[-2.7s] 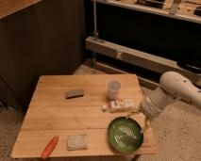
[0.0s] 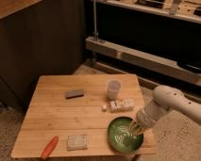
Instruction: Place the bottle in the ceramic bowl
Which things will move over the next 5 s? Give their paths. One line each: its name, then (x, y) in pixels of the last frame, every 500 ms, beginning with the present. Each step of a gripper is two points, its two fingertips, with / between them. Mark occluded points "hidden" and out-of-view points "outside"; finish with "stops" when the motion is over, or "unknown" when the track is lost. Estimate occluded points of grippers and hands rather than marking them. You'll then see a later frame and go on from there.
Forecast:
robot's right gripper: (131, 132)/(128, 129) (133, 135)/(130, 132) (134, 136)/(129, 131) (134, 132)/(121, 115) (140, 110)/(126, 89) (142, 108)/(133, 86) (137, 109)/(132, 88) (136, 106)/(131, 86) (133, 106)/(127, 87) (131, 110)/(124, 92) (130, 112)/(123, 94)

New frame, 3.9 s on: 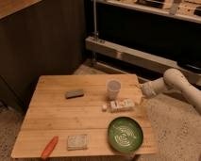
clear plastic bottle with white label: (119, 106) (120, 107) (120, 108) (121, 109) (122, 110) (122, 112) (123, 113) (124, 114) (124, 116) (123, 119) (123, 121)
green ceramic bowl: (126, 135) (126, 136) (126, 137) (127, 138) (127, 139) (127, 140) (128, 140) stops
robot's right gripper: (134, 105)/(128, 86) (131, 109)/(124, 91) (130, 112)/(123, 94) (129, 111)/(124, 98) (128, 110)/(124, 100) (133, 109)/(132, 107) (128, 110)/(127, 109) (129, 109)/(128, 108) (128, 111)/(127, 109) (129, 113)/(127, 111) (136, 123)/(135, 122)

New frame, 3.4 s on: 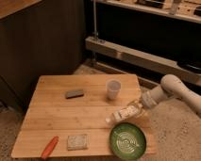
clear plastic bottle with white label: (124, 114) (124, 116) (123, 118) (123, 120) (123, 123) (123, 125) (123, 127) (123, 129) (122, 132) (122, 134) (122, 136)
robot's right gripper: (130, 110)/(129, 108) (128, 111)/(127, 109) (129, 112)/(127, 110) (134, 122)/(133, 120) (140, 125)/(139, 123) (133, 124)/(132, 122) (131, 125)/(130, 123) (130, 126)/(128, 125) (130, 129)/(125, 123) (131, 131)/(124, 123) (130, 132)/(123, 125)

